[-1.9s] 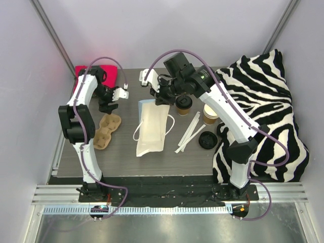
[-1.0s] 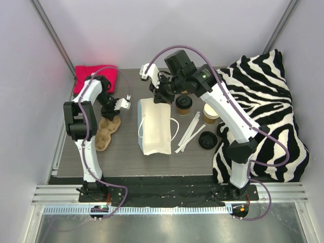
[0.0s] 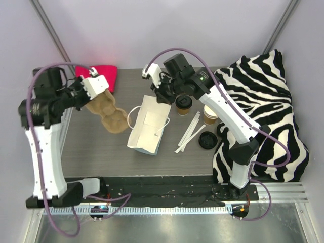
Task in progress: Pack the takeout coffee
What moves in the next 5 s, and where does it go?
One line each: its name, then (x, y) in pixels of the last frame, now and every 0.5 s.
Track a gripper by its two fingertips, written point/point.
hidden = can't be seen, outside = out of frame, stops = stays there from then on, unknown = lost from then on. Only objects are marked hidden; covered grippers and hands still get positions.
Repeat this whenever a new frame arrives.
light blue paper bag: (149, 126) (150, 125) (149, 123) (145, 123) (145, 122) (145, 121) (142, 123) (142, 125) (143, 126) (144, 128) (148, 129)
brown pulp cup carrier: (107, 111) (105, 81) (112, 82) (112, 87) (126, 98) (139, 108) (138, 108) (136, 108) (136, 109) (140, 112) (143, 115)
robot's left gripper: (93, 93)/(93, 93) (75, 66)/(75, 66) (86, 70)/(86, 70) (84, 76)/(84, 76) (111, 86)/(111, 86) (123, 93)/(123, 94) (125, 91)/(125, 91) (124, 92)/(124, 92) (126, 95)/(126, 96) (136, 105)/(136, 106) (137, 109)/(137, 109)
robot's right gripper: (158, 101)/(158, 101) (158, 100)/(158, 100) (159, 98)/(159, 98) (158, 97)/(158, 97) (156, 93)/(156, 93) (154, 92)/(154, 92) (152, 99)/(152, 99) (150, 100)/(150, 100) (150, 101)/(150, 101) (152, 104)/(152, 104) (153, 105)/(153, 105)

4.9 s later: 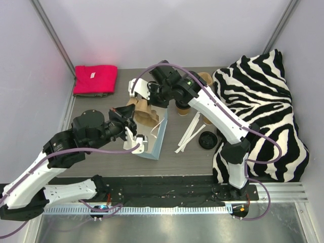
light blue paper bag: (148, 130) (147, 128) (146, 127) (144, 128) (143, 131) (143, 133) (143, 135) (142, 137) stops
brown pulp cup carrier: (143, 113) (143, 120) (144, 126) (145, 128) (143, 130) (143, 133) (143, 134) stops
robot's left gripper: (138, 108)/(138, 109) (133, 113)/(133, 113) (139, 120)/(139, 120) (143, 117)/(143, 117) (139, 118)/(139, 118) (141, 125)/(141, 125) (144, 123)/(144, 123) (143, 126)/(143, 126) (143, 122)/(143, 122) (143, 127)/(143, 128) (141, 124)/(141, 124)
robot's right gripper: (153, 104)/(153, 104) (151, 101)/(151, 101) (150, 97)/(150, 97) (147, 104)/(147, 104) (147, 107)/(147, 107) (147, 109)/(147, 109) (146, 113)/(146, 113) (145, 118)/(145, 118) (146, 115)/(146, 115) (145, 119)/(145, 119) (145, 119)/(145, 119)

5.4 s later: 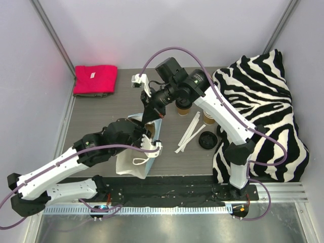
light blue paper bag: (139, 147) (138, 151) (139, 153) (139, 153) (141, 150) (141, 144) (142, 143) (142, 139) (144, 138) (155, 144) (156, 146)
brown pulp cup carrier: (143, 140) (143, 144) (144, 145) (144, 146) (145, 149) (146, 146) (145, 144) (144, 141) (146, 141) (157, 146) (158, 151)
robot's left gripper: (143, 120)/(143, 120) (144, 127)/(144, 127) (145, 132)/(145, 132) (146, 131)/(146, 131) (147, 125)/(146, 133) (148, 123)/(146, 136) (149, 118)/(148, 133) (141, 100)/(149, 119) (102, 63)/(123, 71) (146, 82)/(158, 88) (175, 92)/(184, 101)
robot's right gripper: (142, 122)/(142, 122) (144, 126)/(144, 126) (144, 128)/(144, 128) (145, 129)/(145, 129) (147, 125)/(147, 125) (150, 119)/(150, 119) (152, 116)/(152, 116) (152, 108)/(152, 108) (156, 111)/(156, 111) (166, 120)/(166, 120) (166, 121)/(166, 121)

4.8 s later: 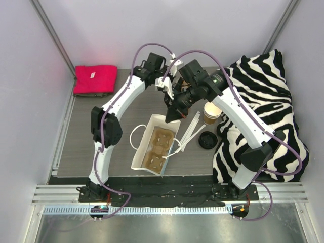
coffee cup with black lid: (184, 105) (184, 105) (184, 105) (184, 105) (184, 105) hidden hidden hidden (121, 126) (119, 129) (117, 131)
robot's left gripper: (173, 88)/(182, 97) (178, 96)/(187, 105) (180, 96)/(189, 106) (180, 95)/(189, 106) (182, 97)/(190, 107) (181, 96)/(189, 106) (161, 92)/(170, 100) (122, 106)/(132, 111) (116, 118)/(127, 123) (114, 121)/(125, 127) (110, 122)/(122, 129)

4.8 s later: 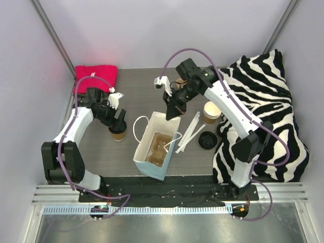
robot's left gripper: (113, 121)/(124, 128) (109, 125)/(122, 132) (106, 115)/(118, 122) (105, 120)/(119, 126) (101, 124)/(118, 127) (106, 129)/(121, 130) stops

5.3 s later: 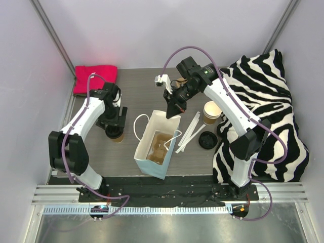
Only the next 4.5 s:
light blue paper bag: (157, 145) (157, 145) (157, 144) (157, 145) (156, 144) (154, 138) (153, 135) (153, 131) (154, 137) (154, 137)
brown pulp cup carrier: (159, 151) (159, 151) (159, 150) (159, 150) (158, 149) (155, 142) (154, 137) (154, 134) (155, 140) (155, 140)
coffee cup with black lid: (115, 132) (115, 132) (116, 132) (117, 129) (126, 111) (151, 98) (157, 106) (150, 123) (144, 132) (144, 132)
robot's left gripper: (106, 129)/(122, 130) (108, 130)/(122, 131) (108, 130)/(122, 131) (110, 127)/(123, 129) (107, 89)/(122, 94) (136, 87)/(146, 101) (145, 98)/(153, 115) (141, 115)/(146, 130) (136, 123)/(139, 139) (136, 125)/(139, 141)
robot's right gripper: (167, 117)/(167, 117) (167, 117)/(167, 117) (168, 116)/(168, 116) (167, 117)/(167, 117) (169, 117)/(169, 117) (168, 112)/(168, 112) (170, 108)/(170, 108) (173, 109)/(173, 109) (171, 108)/(179, 97) (162, 113)/(164, 100)

